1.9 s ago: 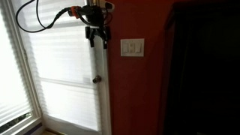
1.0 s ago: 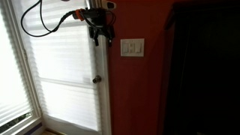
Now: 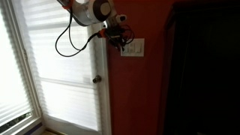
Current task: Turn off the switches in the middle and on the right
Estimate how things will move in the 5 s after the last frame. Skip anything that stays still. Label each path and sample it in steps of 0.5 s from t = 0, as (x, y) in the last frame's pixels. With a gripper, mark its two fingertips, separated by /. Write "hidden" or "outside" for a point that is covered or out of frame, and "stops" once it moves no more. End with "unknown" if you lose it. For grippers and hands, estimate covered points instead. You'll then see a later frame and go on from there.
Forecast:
gripper: (124, 51)/(120, 51) (125, 51)/(125, 51) (126, 52)/(126, 52) (127, 52)/(126, 52) (129, 50)/(128, 50) (129, 46)/(128, 46) (129, 46)/(129, 46) (131, 46)/(130, 46) (130, 46)/(129, 46) (129, 48)/(129, 48) (129, 50)/(128, 50)

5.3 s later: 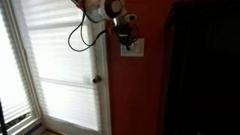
gripper: (129, 50)/(129, 50) (131, 52)/(130, 52) (131, 52)/(130, 52) (131, 52)/(130, 52) (133, 51)/(132, 51) (136, 50)/(136, 50) (138, 51)/(137, 51) (139, 52)/(138, 52) (133, 56)/(132, 56) (120, 47)/(114, 47) (116, 36)/(102, 38)

